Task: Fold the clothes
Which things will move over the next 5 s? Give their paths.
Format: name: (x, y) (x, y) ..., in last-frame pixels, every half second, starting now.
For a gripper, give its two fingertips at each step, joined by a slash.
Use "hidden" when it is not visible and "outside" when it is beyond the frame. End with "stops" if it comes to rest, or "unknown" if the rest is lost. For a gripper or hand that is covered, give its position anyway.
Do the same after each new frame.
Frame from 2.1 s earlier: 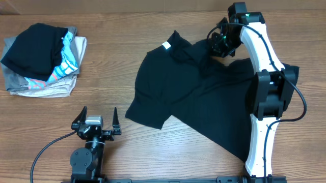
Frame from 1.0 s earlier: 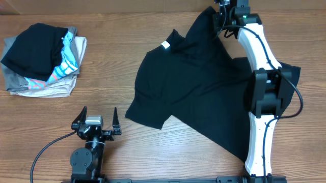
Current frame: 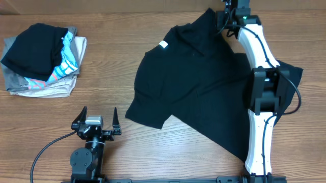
robot's right gripper: (216, 21)/(225, 20) (207, 27)/(212, 26) (207, 40)/(207, 40) (218, 37)/(218, 37) (218, 36)/(224, 36) (209, 35)/(218, 34) (209, 33)/(219, 31) (210, 31)/(218, 29) (209, 30)/(218, 29) (211, 33)/(215, 33) (227, 30)/(227, 30)

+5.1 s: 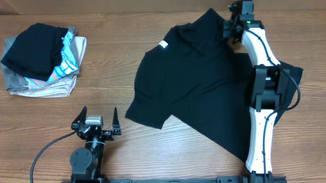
black T-shirt: (210, 86) (210, 86) (210, 86) (212, 86) (225, 86) (228, 86) stops
robot's right gripper: (230, 29)/(230, 29) (233, 32)/(246, 34) (285, 60)/(285, 60) (292, 75)/(292, 75) (315, 78)/(320, 86) (302, 35)/(314, 54) (284, 31)/(297, 49) stops

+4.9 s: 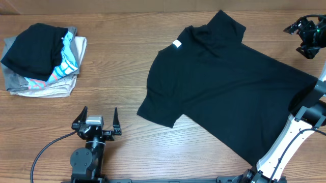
black T-shirt: (228, 86) (228, 86) (228, 86) (228, 86) (228, 86) (228, 86) (218, 87) (210, 88) stops
robot's left gripper: (87, 107)/(115, 108) (85, 104)/(115, 107) (91, 63)/(123, 67) (136, 53)/(147, 55) (153, 77)/(153, 77) (151, 85)/(151, 85) (139, 93)/(139, 93) (126, 103)/(126, 103) (130, 85)/(130, 85) (167, 18)/(168, 18) (173, 37)/(173, 37)

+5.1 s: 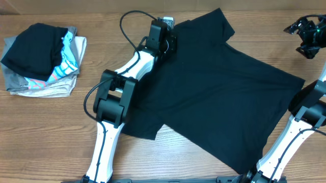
black T-shirt: (208, 88) (196, 86) (186, 83) stops
robot's left gripper: (173, 37)/(173, 37) (160, 41)/(160, 41) (138, 40)/(139, 40) (125, 23)/(125, 23) (108, 68)/(135, 62) stops
robot's right gripper: (284, 31)/(297, 49) (284, 31)/(297, 49) (284, 31)/(297, 49) (284, 31)/(297, 49) (284, 31)/(297, 49) (284, 31)/(297, 49) (284, 31)/(297, 49) (278, 33)/(288, 51) (267, 54)/(267, 54) (247, 83)/(247, 83) (251, 94)/(251, 94)

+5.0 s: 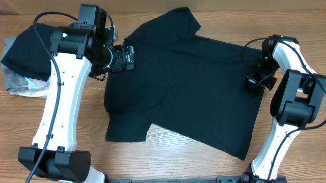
black T-shirt: (185, 83) (187, 82) (190, 82) (193, 81) (196, 81) stops
robot's right gripper: (251, 94)/(251, 94) (261, 84)/(261, 84) (271, 73)/(271, 73) (286, 53)/(286, 53) (301, 57)/(301, 57) (288, 91)/(288, 92) (261, 120)/(267, 126) (253, 133)/(261, 146) (257, 131)/(265, 146) (264, 127)/(272, 142) (260, 136)/(267, 151)

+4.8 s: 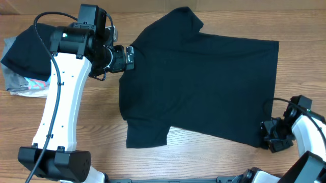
robot's left gripper: (108, 70)/(135, 64) (108, 70)/(134, 64) (108, 70)/(135, 64) (108, 70)/(135, 64) (108, 70)/(135, 64) (103, 85)/(131, 79) (104, 106)/(131, 100) (118, 136)/(138, 131) (123, 145)/(137, 140) stops
robot's right gripper: (261, 133)/(269, 148) (259, 137)/(266, 153) (260, 140)/(264, 149) (262, 144)/(262, 144) stops

